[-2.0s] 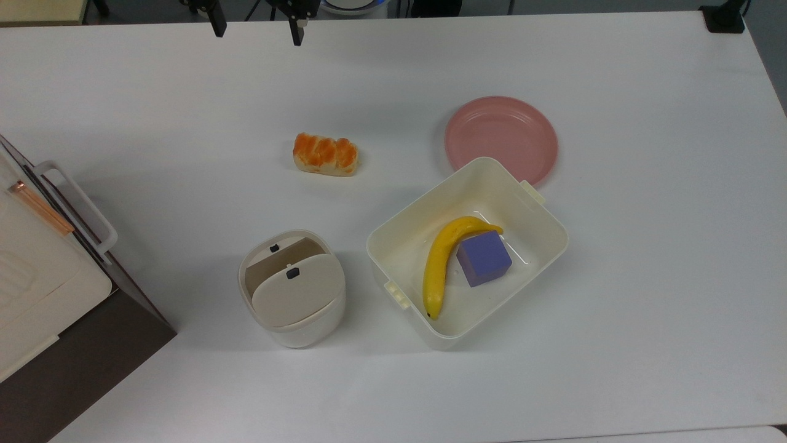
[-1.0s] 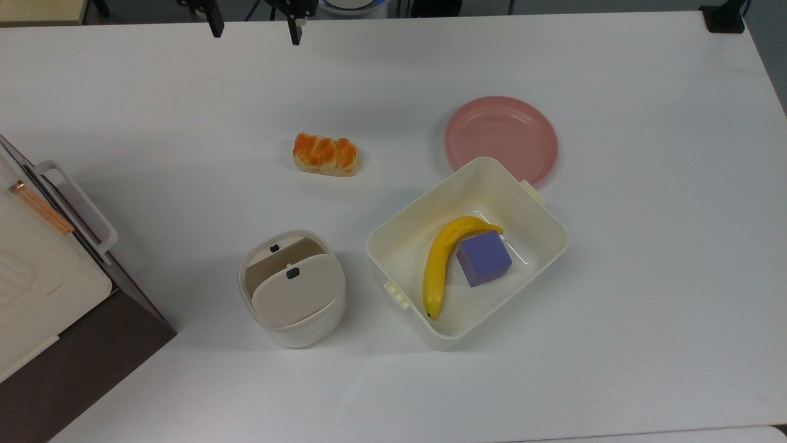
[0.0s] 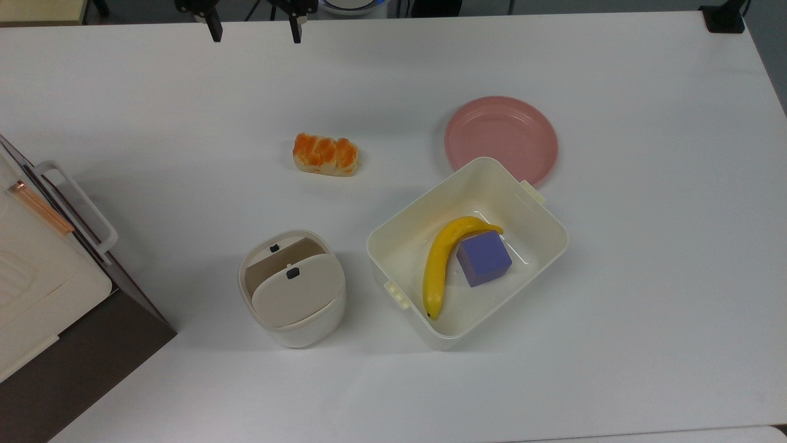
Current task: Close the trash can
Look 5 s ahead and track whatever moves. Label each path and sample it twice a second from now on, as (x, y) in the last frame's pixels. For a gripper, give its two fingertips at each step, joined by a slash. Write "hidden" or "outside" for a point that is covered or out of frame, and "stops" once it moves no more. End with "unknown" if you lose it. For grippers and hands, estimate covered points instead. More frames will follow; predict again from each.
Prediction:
gripper: (224, 39)/(296, 40) (224, 41)/(296, 41) (224, 41)/(296, 42) (229, 52)/(288, 52) (269, 114)/(270, 114) (255, 164)/(256, 164) (246, 220)/(247, 220) (278, 242)/(279, 242) (294, 283)/(295, 284) (287, 289)/(288, 289) (292, 284)/(293, 284)

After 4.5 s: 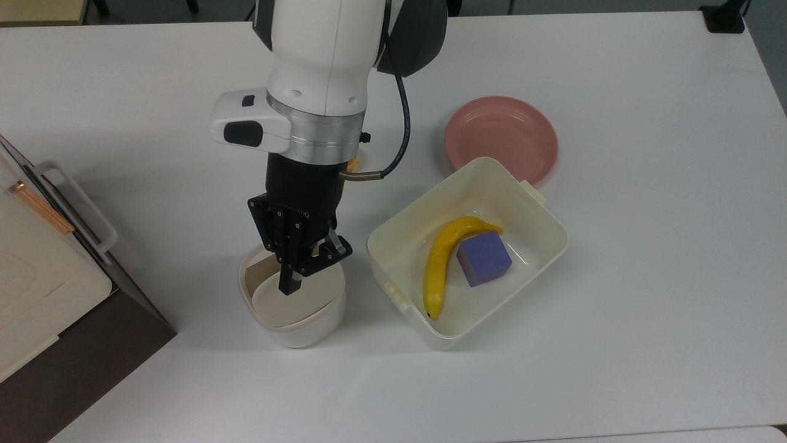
gripper: (287, 289)/(288, 289) (292, 284)/(293, 284) (285, 263)/(286, 263) (275, 262)/(276, 262) (264, 260)/(265, 260) (264, 256)/(265, 256) (268, 251)/(268, 251) (266, 250)/(267, 250) (265, 247)/(266, 247) (257, 249)/(257, 249) (222, 189)/(223, 190)

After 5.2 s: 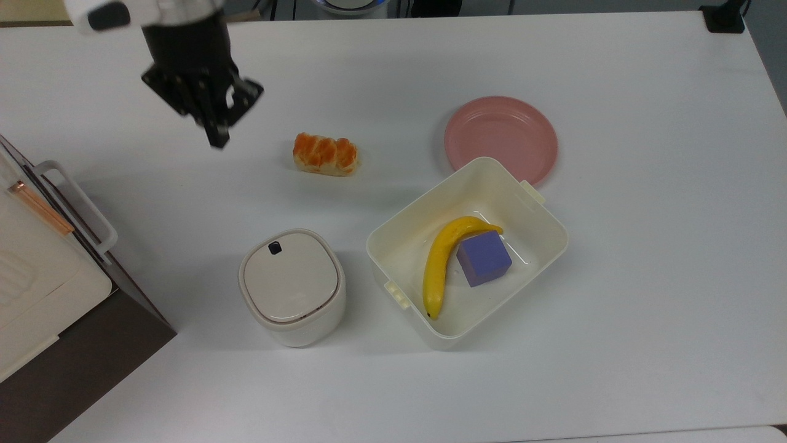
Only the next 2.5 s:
gripper: (221, 143)/(222, 143) (243, 96)/(244, 96) (234, 71)/(255, 71) (210, 60)/(282, 57) (212, 40)/(284, 37) (216, 34)/(287, 37)

